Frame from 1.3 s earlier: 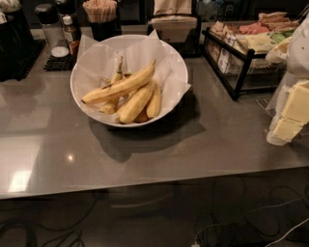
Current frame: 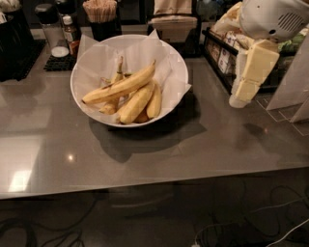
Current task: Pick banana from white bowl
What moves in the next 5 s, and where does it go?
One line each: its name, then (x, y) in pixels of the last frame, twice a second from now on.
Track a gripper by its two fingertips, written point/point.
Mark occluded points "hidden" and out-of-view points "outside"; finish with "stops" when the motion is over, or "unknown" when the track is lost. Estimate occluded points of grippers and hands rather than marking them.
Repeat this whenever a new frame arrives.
robot gripper: (236, 105)/(212, 31) (231, 104)/(211, 32) (209, 99)/(190, 38) (187, 94)/(166, 40) (172, 93)/(151, 43) (162, 95)/(140, 47) (152, 96)/(129, 52) (145, 94)/(132, 69) (141, 90)/(132, 75) (140, 89)/(133, 75) (143, 93)/(137, 77)

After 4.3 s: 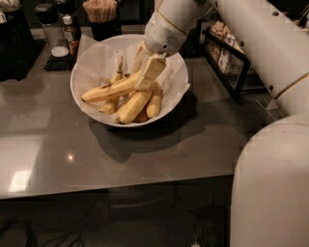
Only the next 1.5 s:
long yellow banana: (121, 87) (123, 89) (126, 91) (127, 92)
robot gripper: (139, 88)/(132, 75) (142, 92)/(136, 77) (146, 96)/(140, 78) (148, 98)/(142, 80)

